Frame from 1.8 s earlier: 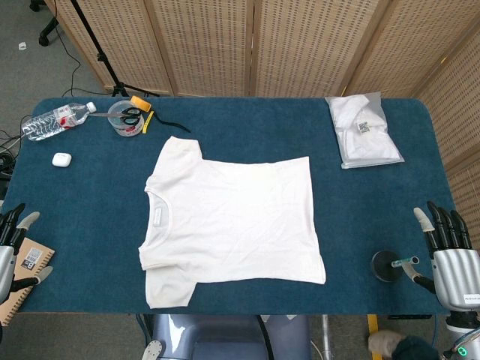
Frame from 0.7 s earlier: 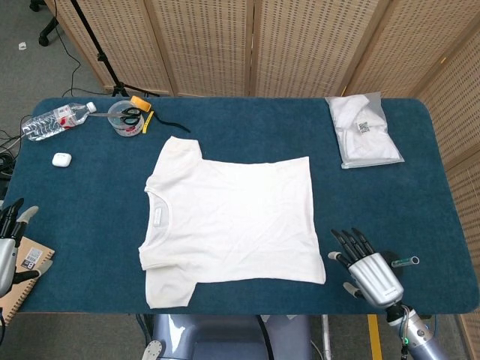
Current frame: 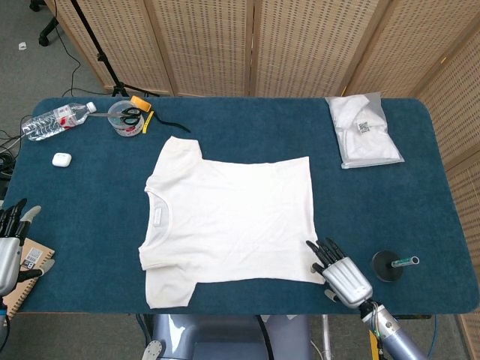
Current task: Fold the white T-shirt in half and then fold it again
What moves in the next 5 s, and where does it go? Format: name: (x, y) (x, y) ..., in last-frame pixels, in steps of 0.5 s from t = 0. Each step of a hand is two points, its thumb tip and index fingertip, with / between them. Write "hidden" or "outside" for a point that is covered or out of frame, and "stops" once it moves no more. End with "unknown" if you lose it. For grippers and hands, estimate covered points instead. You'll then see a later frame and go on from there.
white T-shirt: (228, 221) (228, 221) (228, 221) (228, 221) (228, 221) (228, 221) (228, 221) (228, 221) (228, 221) (227, 222) (222, 229)
left robot hand: (53, 260)/(39, 207) (53, 260)/(39, 207) (56, 261)/(43, 208) (73, 271)/(71, 219) (111, 295)/(126, 260) (138, 308)/(156, 287) (149, 308)/(164, 293) (156, 302)/(164, 296) (156, 295)/(160, 295) (148, 295)/(152, 297) (139, 305)/(143, 308)
right robot hand: (326, 292)/(312, 270) (323, 287)/(312, 270) (320, 283)/(312, 271) (318, 280)/(313, 273) (317, 280)/(313, 273) (318, 279)/(314, 273) (319, 278)/(315, 272) (319, 278)/(316, 272) (318, 279)/(315, 273) (317, 288)/(313, 282) (317, 301)/(312, 297)

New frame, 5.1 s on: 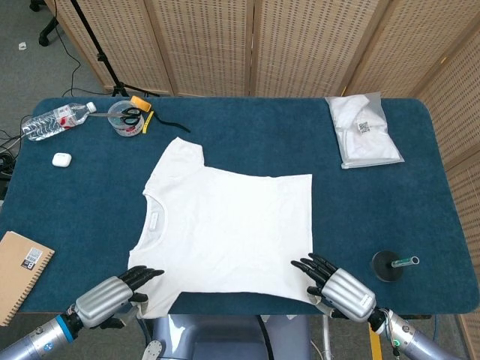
white T-shirt: (221, 231) (221, 245) (221, 241) (221, 226) (222, 217) (222, 213) stops
left robot hand: (138, 308)/(142, 310) (131, 328)/(135, 331) (137, 299)/(141, 301) (144, 243)/(147, 246) (149, 204)/(153, 206) (154, 188)/(159, 189) (157, 180)/(161, 180) (157, 172)/(160, 173) (156, 165)/(159, 164) (157, 156)/(160, 152) (166, 161)/(169, 135)
right robot hand: (317, 304)/(312, 301) (324, 320)/(318, 317) (326, 297)/(321, 292) (318, 240)/(314, 235) (314, 205)/(310, 200) (316, 193)/(312, 189) (320, 194)/(311, 170) (333, 204)/(325, 159) (358, 223)/(355, 173) (372, 231)/(371, 181) (372, 231)/(372, 180)

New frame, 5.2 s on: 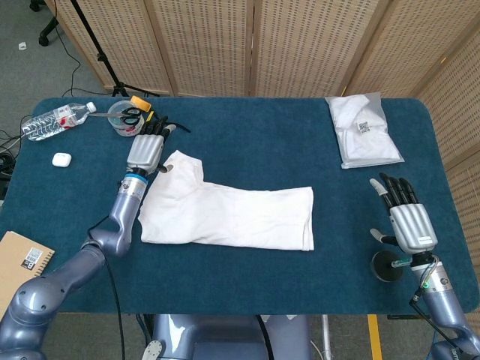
white T-shirt: (221, 210) (221, 210) (221, 210) (221, 210) (221, 210) (221, 210) (222, 209) (214, 208) (172, 205) (129, 203) (130, 203)
left robot hand: (172, 167)/(174, 127) (147, 193)/(159, 160) (131, 212)/(145, 189) (138, 215)/(151, 195) (141, 215)/(153, 198) (142, 212)/(152, 199) (144, 205)/(151, 198) (134, 198)/(140, 193) (85, 190)/(90, 185) (39, 185)/(44, 180) (64, 175)/(70, 170)
right robot hand: (371, 231)/(371, 181) (369, 232)/(368, 182) (369, 233)/(366, 183) (369, 232)/(367, 183) (369, 232)/(367, 183) (369, 232)/(367, 183) (369, 232)/(367, 183) (369, 233)/(367, 183) (367, 234)/(364, 184) stops

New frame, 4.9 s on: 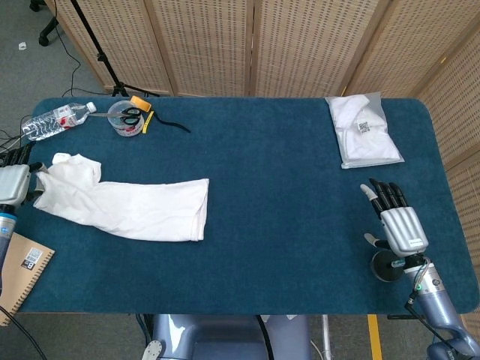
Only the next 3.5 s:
white T-shirt: (121, 202) (152, 205) (163, 202) stops
left robot hand: (40, 177)/(46, 172) (132, 170)/(138, 165) (184, 187)/(189, 183) (195, 200)/(199, 193) (197, 206)/(207, 172) (173, 217)/(184, 172) (165, 222)/(176, 180) (167, 232)/(179, 191)

